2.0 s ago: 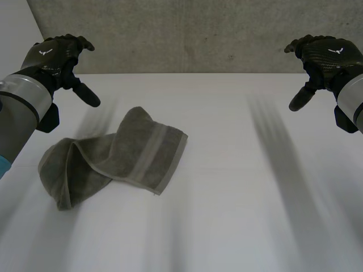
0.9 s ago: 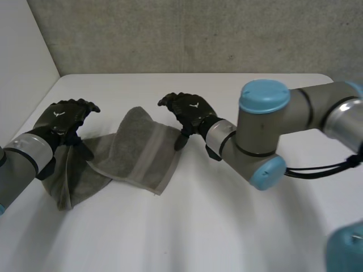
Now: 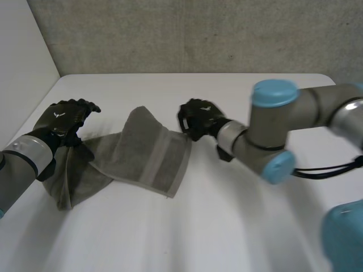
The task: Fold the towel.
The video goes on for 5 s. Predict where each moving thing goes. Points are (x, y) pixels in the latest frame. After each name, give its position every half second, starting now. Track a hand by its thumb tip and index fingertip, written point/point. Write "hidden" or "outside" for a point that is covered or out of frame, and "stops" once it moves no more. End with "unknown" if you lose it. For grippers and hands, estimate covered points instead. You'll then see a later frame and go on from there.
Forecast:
grey towel: (116, 159) (117, 160) (124, 160) (136, 160) (171, 167) (167, 172) (169, 171) (170, 169) (171, 167) stops
left hand: (91, 158)/(99, 110) (99, 162)/(109, 116) (140, 153)/(149, 120) (202, 137)/(208, 122) (215, 180)/(230, 130) (153, 202)/(168, 155) (152, 199)/(164, 163) (150, 195)/(159, 171) (149, 192)/(154, 179) (138, 154)/(145, 143) (128, 152)/(134, 141)
right hand: (189, 135)/(184, 130) (212, 167)/(192, 134) (242, 183)/(217, 137) (276, 188)/(254, 139) (283, 178)/(262, 126) (246, 203)/(216, 148) (247, 187)/(224, 146) (248, 170)/(232, 143) (250, 153)/(240, 140) (264, 211)/(237, 162) (276, 209)/(256, 169)

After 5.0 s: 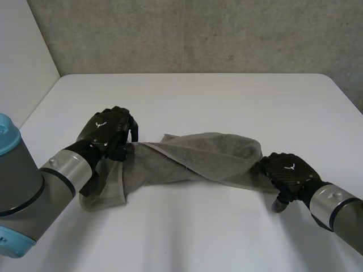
grey towel: (171, 164) (171, 162) (172, 169) (173, 172) (181, 123) (194, 42) (196, 139) (198, 138) (201, 135) (191, 138) (184, 152)
left hand: (128, 152)/(134, 141) (125, 152)/(132, 141) (134, 173)/(139, 160) (136, 185)/(140, 172) outside outside (123, 153)/(130, 141) (109, 154)/(115, 140) (88, 151)/(95, 134) (62, 135)/(71, 119) (80, 136)/(88, 123)
right hand: (276, 209)/(256, 169) (271, 177)/(255, 158) (269, 164)/(259, 152) (270, 159)/(263, 150) outside outside (274, 150)/(267, 142) (283, 147)/(275, 137) (297, 138)/(290, 129) (310, 117)/(300, 108) (284, 126)/(273, 116)

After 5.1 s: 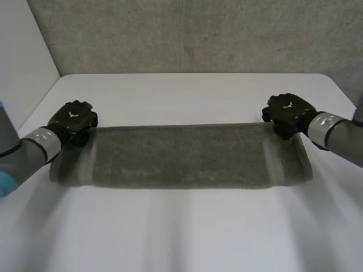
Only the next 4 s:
grey towel: (183, 156) (183, 153) (184, 154) (184, 154) (199, 156) (236, 160) (217, 160) (208, 163) (210, 164)
left hand: (86, 138)/(94, 125) (89, 133)/(98, 110) (84, 133)/(94, 91) (92, 155)/(101, 106) (95, 161)/(103, 112) (92, 163)/(99, 113) (98, 161)/(107, 111) (136, 160)/(150, 109) (162, 174)/(177, 125)
right hand: (277, 129)/(266, 119) (274, 121)/(262, 101) (283, 125)/(264, 84) (294, 179)/(276, 143) (314, 165)/(308, 153) (303, 139)/(296, 125) (214, 133)/(193, 109) (241, 178)/(216, 140) (271, 190)/(256, 166)

